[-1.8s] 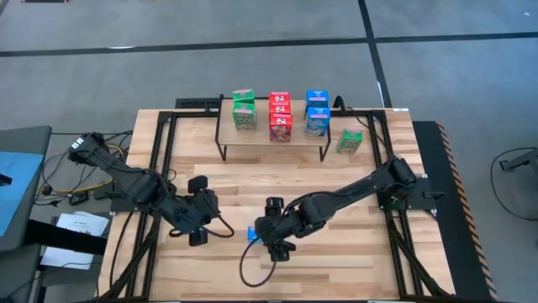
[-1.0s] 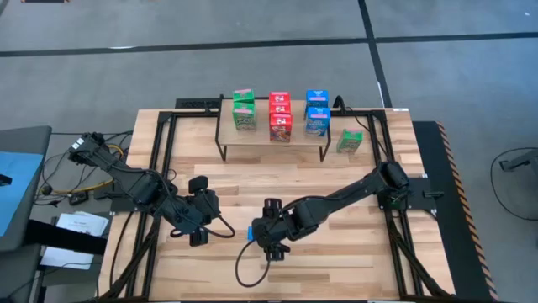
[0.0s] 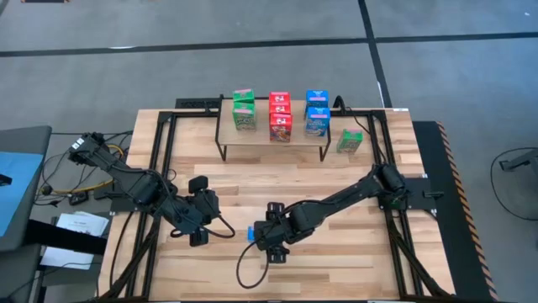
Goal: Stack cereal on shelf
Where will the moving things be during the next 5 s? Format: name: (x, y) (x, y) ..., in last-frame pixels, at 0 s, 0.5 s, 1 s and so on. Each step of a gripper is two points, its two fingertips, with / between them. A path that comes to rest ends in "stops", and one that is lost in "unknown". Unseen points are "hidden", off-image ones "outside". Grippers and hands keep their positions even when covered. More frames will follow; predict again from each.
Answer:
blue cereal box: (260, 234) (260, 234) (260, 234) (260, 235) (264, 229) (276, 206) (292, 177) (307, 148) (316, 131) (317, 137) (315, 132)
robot's left gripper: (221, 213)/(221, 215) (221, 213)/(221, 215) (221, 213)/(221, 214) (221, 212)/(222, 214) (221, 212)/(222, 214) (222, 211)/(222, 213) (228, 183)/(228, 185) (229, 173)/(229, 174) stops
robot's right gripper: (266, 246)/(266, 225) (264, 245)/(265, 227) (264, 244)/(265, 227) (264, 243)/(265, 229) (269, 240)/(269, 226) (284, 211)/(284, 196) (304, 168)/(304, 154) (320, 141)/(320, 127) (323, 135)/(323, 122) (322, 146)/(322, 134) (321, 137)/(322, 125)

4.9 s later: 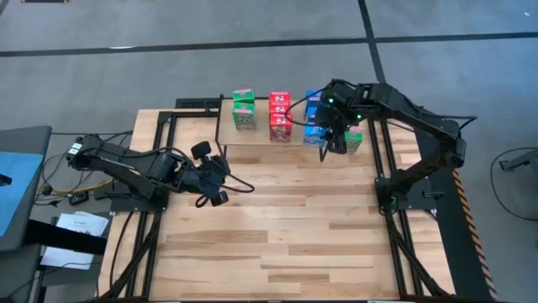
robot's right gripper: (321, 139)/(321, 127) (322, 134)/(323, 122) (322, 134)/(323, 122) (323, 137)/(323, 124) (323, 135)/(325, 122) (323, 135)/(325, 122) (323, 135)/(325, 122) (324, 135)/(325, 122) (324, 135)/(326, 118) (329, 137)/(332, 116) (337, 138)/(342, 117)

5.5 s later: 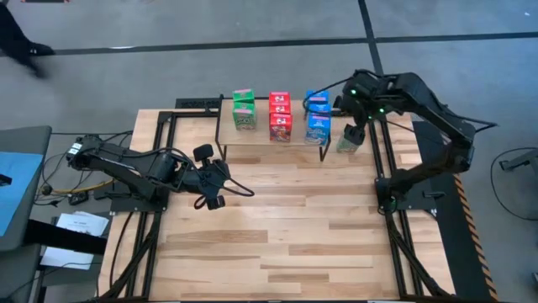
robot's right gripper: (344, 132)/(352, 111) (356, 143)/(363, 124) (359, 150)/(367, 131) (360, 149)/(368, 130) (361, 151)/(369, 131) (359, 154)/(367, 135) (358, 156)/(367, 137) (355, 151)/(363, 133) (356, 140)/(368, 125) (359, 131)/(375, 122) (356, 128)/(373, 123)

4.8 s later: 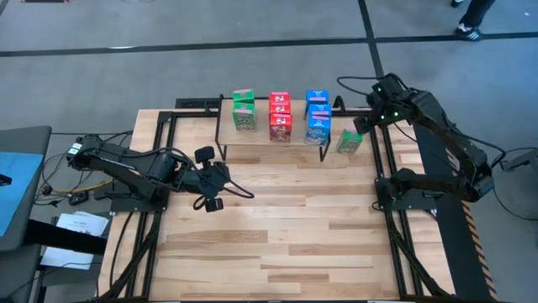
robot's right gripper: (355, 127)/(372, 120) (355, 128)/(371, 118) (352, 134)/(363, 120) (354, 139)/(364, 125) (353, 142)/(363, 128) (353, 142)/(363, 128) (355, 139)/(365, 124) (353, 138)/(367, 126) (350, 132)/(366, 124) (350, 133)/(369, 133) (350, 130)/(369, 132)

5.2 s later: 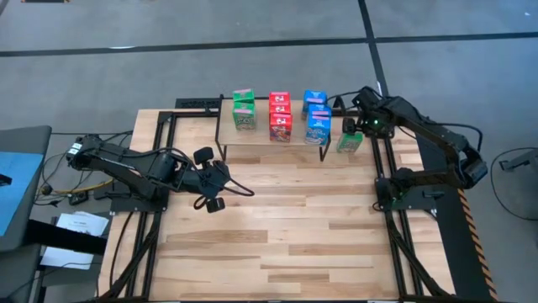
green cereal box: (350, 141) (349, 141) (354, 143) (357, 143) (359, 142) (359, 142) (359, 143) (365, 141) stops
robot's right gripper: (349, 133)/(368, 136) (348, 133)/(367, 135) (356, 143)/(370, 143) (361, 138)/(376, 138) (361, 130)/(376, 130) (369, 129)/(384, 130) (373, 140)/(389, 139) (374, 145)/(389, 144) (362, 132)/(376, 133) (364, 130)/(379, 132) (366, 135)/(380, 137)

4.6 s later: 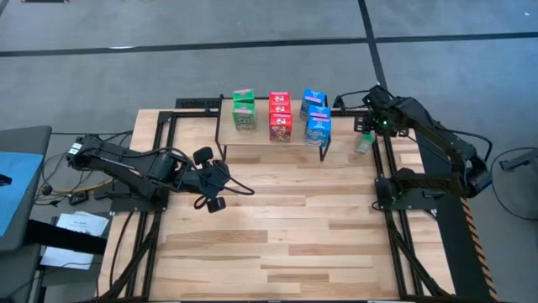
blue cereal box: (318, 131) (318, 131) (318, 131) (318, 131) (318, 131) (318, 131) (316, 149) (312, 177) (308, 183) stops
green cereal box: (365, 141) (366, 141) (366, 141) (367, 141) (367, 141) (367, 141) (369, 150) (366, 159) (352, 169) (323, 183) (295, 197)
robot's right gripper: (366, 131)/(381, 133) (364, 135)/(379, 137) (364, 132)/(378, 134) (361, 132)/(375, 134) (361, 135)/(376, 136) (365, 137)/(375, 137) (367, 153)/(377, 150) (367, 155)/(377, 153) (360, 173)/(369, 169) (337, 201)/(343, 196) (311, 211)/(312, 203)

